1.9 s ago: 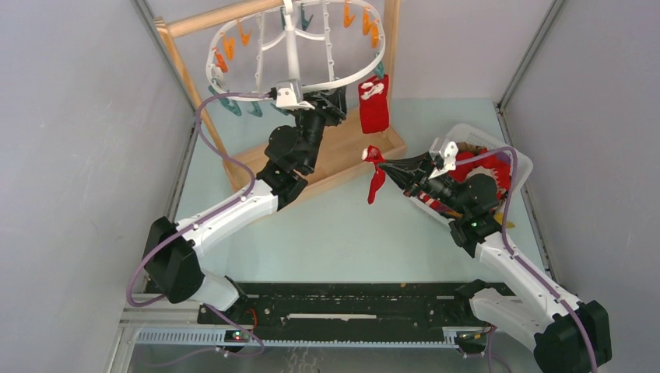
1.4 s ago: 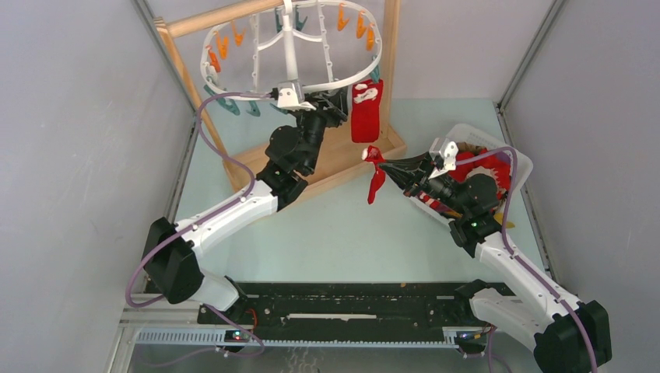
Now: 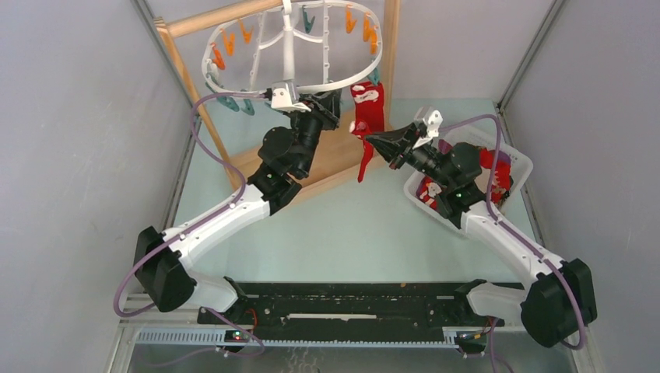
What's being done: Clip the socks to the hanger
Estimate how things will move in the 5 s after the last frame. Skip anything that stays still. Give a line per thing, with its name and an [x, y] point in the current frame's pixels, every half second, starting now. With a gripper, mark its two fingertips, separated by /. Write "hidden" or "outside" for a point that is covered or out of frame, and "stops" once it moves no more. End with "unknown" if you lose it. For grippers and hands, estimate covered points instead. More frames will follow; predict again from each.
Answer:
red sock with white pattern: [364, 148] [357, 138] [354, 133] [352, 131] [352, 128] [351, 127] [351, 125] [351, 124] [351, 122] [350, 121] [342, 120]
robot's right gripper: [367, 133]/[367, 133] [356, 122]/[356, 122] [350, 112]/[350, 112] [351, 111]/[351, 111] [347, 108]/[347, 108] [345, 110]/[345, 110] [344, 108]/[344, 108] [342, 108]/[342, 108] [340, 100]/[340, 100] stops

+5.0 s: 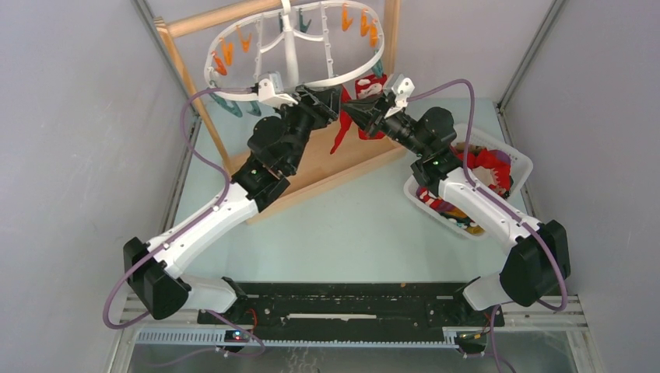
red sock with white pattern: [371, 106] [369, 115] [367, 124] [361, 129] [351, 127] [352, 134] [350, 131] [349, 133] [348, 132] [354, 131] [359, 120]
red sock with white pattern: [342, 120] [336, 129] [330, 139] [321, 143] [307, 137] [316, 137] [303, 138] [310, 137] [304, 137] [319, 138] [340, 138]
red sock with cartoon face: [466, 171] [459, 174] [452, 177] stops
robot's left gripper: [322, 90]/[338, 84] [310, 106]/[331, 102] [302, 162]/[325, 169] [291, 192]/[313, 198] [291, 195]/[314, 209] [286, 196]/[309, 209] [279, 181]/[303, 192] [287, 151]/[309, 162] [291, 136]/[308, 147] [314, 132]/[316, 134] [342, 132]/[342, 132]
robot's right gripper: [340, 102]/[340, 102] [347, 124]/[355, 109] [389, 187]/[398, 156] [437, 193]/[457, 176] [444, 205]/[464, 197] [445, 198]/[465, 194] [444, 197]/[463, 190] [437, 196]/[455, 186] [432, 195]/[449, 184] stops

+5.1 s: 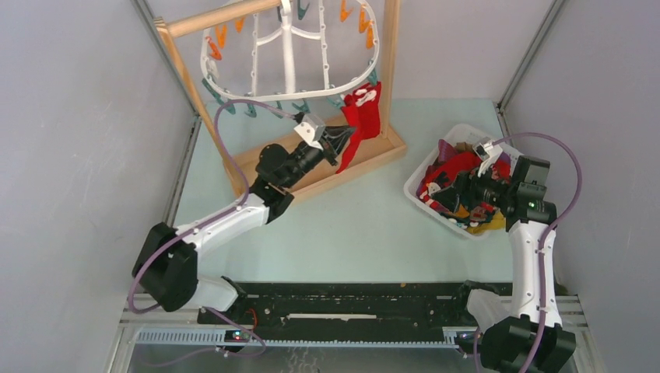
red sock with white pattern: [368, 110] [369, 90] [376, 89] [360, 95] [358, 97] [362, 99] [370, 102] [360, 103] [373, 105] [373, 106] [368, 108]
red sock with white pattern: [350, 133] [371, 122] [356, 109] [347, 127] [343, 129] [343, 127] [346, 123] [341, 129] [342, 120] stops
red sock with cartoon face: [448, 179] [448, 179] [448, 179] [448, 179] [448, 179] [448, 179] [450, 173] [442, 168] [403, 188] [393, 190] [384, 190]
robot's left gripper: [356, 127]/[356, 127] [388, 106]/[392, 109] [378, 120]/[394, 137] [340, 148]/[364, 167] [317, 167]/[342, 179] [316, 164]/[341, 175] [323, 166]/[344, 183] [350, 176]/[363, 199] [364, 179]/[373, 199] [374, 187]/[379, 203] [388, 190]/[388, 191]
robot's right gripper: [433, 194]/[449, 184] [440, 187]/[457, 179] [440, 185]/[458, 178] [442, 183]/[461, 181] [448, 183]/[459, 187] [450, 190]/[452, 191] [464, 175]/[464, 175] [457, 149]/[457, 149] [412, 176]/[412, 176] [402, 179]/[402, 179] [399, 179]/[399, 179]

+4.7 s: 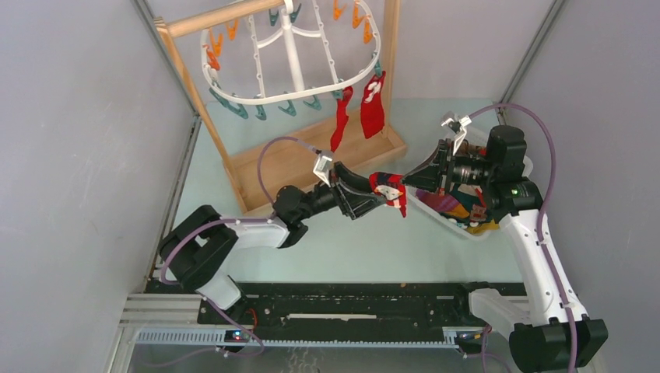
red sock with cartoon face: [389, 191] [380, 190] [358, 187] [362, 203] [368, 216] [377, 228] [378, 236] [376, 241] [376, 247] stops
robot's left gripper: [383, 185]/[386, 198] [385, 189]/[385, 189] [362, 181]/[362, 181] [364, 197]/[364, 197] [365, 199]/[365, 199] [352, 204]/[349, 197] [338, 189]/[346, 211] [360, 205]/[364, 227] [367, 218]/[368, 239] [370, 228]/[371, 237] [370, 232]/[370, 232]
robot's right gripper: [400, 179]/[400, 179] [400, 181]/[400, 181] [398, 211]/[397, 175] [374, 219]/[370, 193] [367, 205]/[366, 203] [374, 214]/[374, 214] [378, 221]/[378, 221] [376, 229]/[376, 229] [375, 232]/[375, 232] stops

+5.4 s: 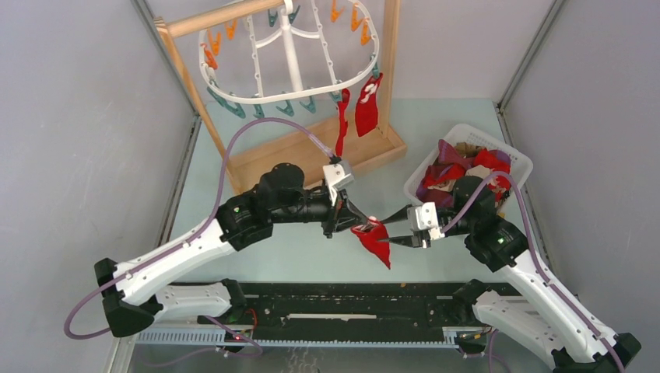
red sock with cartoon face: [373, 240] [369, 232] [369, 231] [374, 226] [375, 221] [369, 214] [365, 209] stops
robot's left gripper: [367, 220]/[367, 220] [364, 210]/[364, 210] [362, 209]/[362, 209] [320, 184]/[333, 198] [280, 148]/[304, 163] [299, 148]/[321, 168] [313, 183]/[327, 213] [317, 184]/[331, 214] [324, 188]/[336, 219] [345, 184]/[354, 209] [355, 195]/[357, 201]
robot's right gripper: [375, 240]/[373, 225] [372, 233]/[370, 214] [368, 221]/[368, 221] [377, 211]/[377, 211] [380, 207]/[380, 207] [374, 200]/[374, 200] [369, 191]/[369, 191] [373, 191]/[373, 191] [372, 194]/[372, 194] stops

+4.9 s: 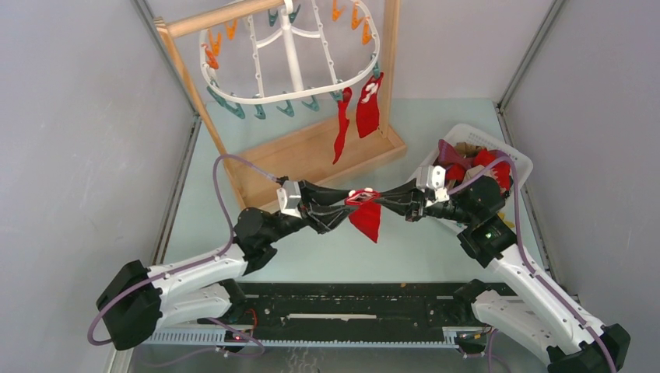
red sock with cartoon face: [364, 214] [352, 210] [311, 205] [307, 202] [306, 199] [305, 198] [304, 196] stops
robot's left gripper: [354, 192]/[358, 203] [342, 194]/[342, 194] [302, 192]/[302, 192] [301, 189]/[301, 189] [302, 186]/[302, 186] [299, 184]/[299, 184] [298, 182]/[298, 182] [297, 180]/[297, 180] [299, 180]/[299, 180] [302, 179]/[302, 179] [307, 176]/[307, 176]
robot's right gripper: [369, 197]/[369, 197] [368, 207]/[371, 185] [341, 181]/[349, 151] [309, 151]/[323, 128] [305, 128]/[324, 108] [304, 118]/[321, 102] [300, 107]/[317, 93] [299, 102]/[314, 90] [299, 99]/[311, 89] [301, 98]/[312, 88] [308, 95]/[313, 91]

